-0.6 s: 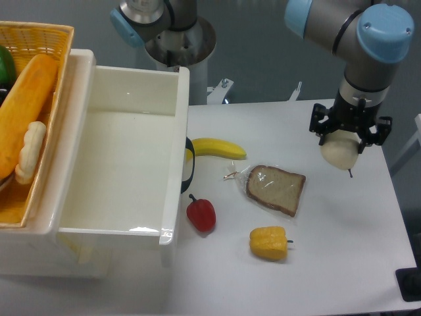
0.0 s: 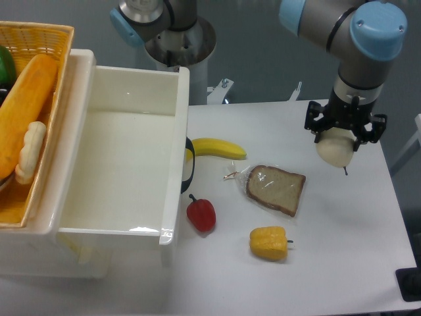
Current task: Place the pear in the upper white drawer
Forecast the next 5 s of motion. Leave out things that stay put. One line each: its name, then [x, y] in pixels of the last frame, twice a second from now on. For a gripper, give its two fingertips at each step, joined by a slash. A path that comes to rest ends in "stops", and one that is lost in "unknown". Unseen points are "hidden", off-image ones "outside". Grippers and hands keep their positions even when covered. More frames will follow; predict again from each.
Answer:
pale pear: [335, 147] [302, 141] [268, 136] [228, 126] [190, 126] [144, 142] [136, 153] [127, 165] [130, 172] [133, 179] [134, 183]
gripper: [341, 146]/[333, 144] [315, 139]/[307, 138] [273, 136]/[265, 135] [232, 128]/[224, 127] [195, 128]/[187, 126] [148, 141]/[139, 139] [133, 163]/[124, 161] [145, 167]/[111, 157] [150, 165]/[107, 152] [209, 140]/[163, 130] [299, 133]/[254, 124]

